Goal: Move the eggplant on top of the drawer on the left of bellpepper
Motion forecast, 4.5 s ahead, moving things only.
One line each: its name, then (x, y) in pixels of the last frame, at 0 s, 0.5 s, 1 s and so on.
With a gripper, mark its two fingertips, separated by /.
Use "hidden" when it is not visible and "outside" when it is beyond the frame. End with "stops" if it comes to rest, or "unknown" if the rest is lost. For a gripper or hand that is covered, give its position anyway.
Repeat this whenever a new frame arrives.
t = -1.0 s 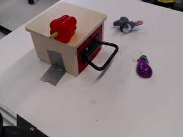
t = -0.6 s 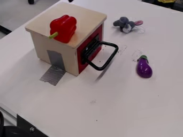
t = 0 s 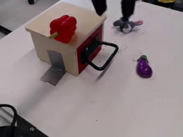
purple toy eggplant: (144, 67) (144, 67) (144, 67) (147, 68) (152, 69) (147, 44) (141, 19) hidden hidden (44, 13)
black robot gripper: (100, 15)/(126, 21) (130, 47)/(155, 54) (139, 60)/(163, 66) (141, 65)/(161, 71) (144, 69)/(160, 73) (139, 43)/(155, 47) (133, 17)/(150, 21) outside outside (38, 12)/(51, 17)

